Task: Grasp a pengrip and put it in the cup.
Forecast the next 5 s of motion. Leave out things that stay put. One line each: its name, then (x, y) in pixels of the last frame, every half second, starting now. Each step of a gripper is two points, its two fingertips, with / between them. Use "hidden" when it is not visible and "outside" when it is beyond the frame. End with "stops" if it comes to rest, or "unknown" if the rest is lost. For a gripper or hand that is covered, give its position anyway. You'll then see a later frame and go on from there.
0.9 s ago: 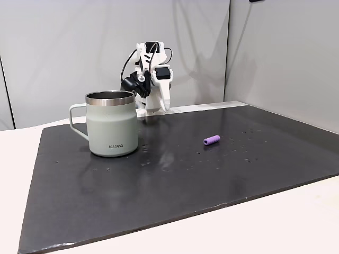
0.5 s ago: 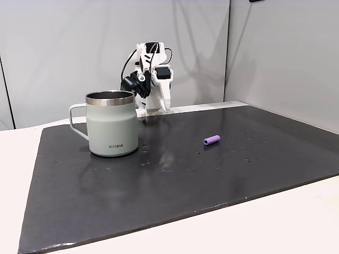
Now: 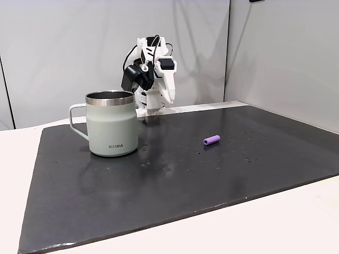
purple pen grip: (212, 140) (212, 140) (212, 140) (212, 140) (212, 140) (209, 139) (208, 118) (196, 94) (163, 89) (130, 85) (110, 82)
white robot gripper: (173, 101)/(171, 103) (191, 94)/(189, 97) (207, 98)/(202, 99) (214, 119)/(204, 117) (216, 137)/(205, 132) (213, 142)/(205, 137) (211, 121)/(205, 118) (199, 97)/(194, 95) (165, 92)/(163, 90) (132, 87)/(131, 86) (111, 85)/(112, 83)

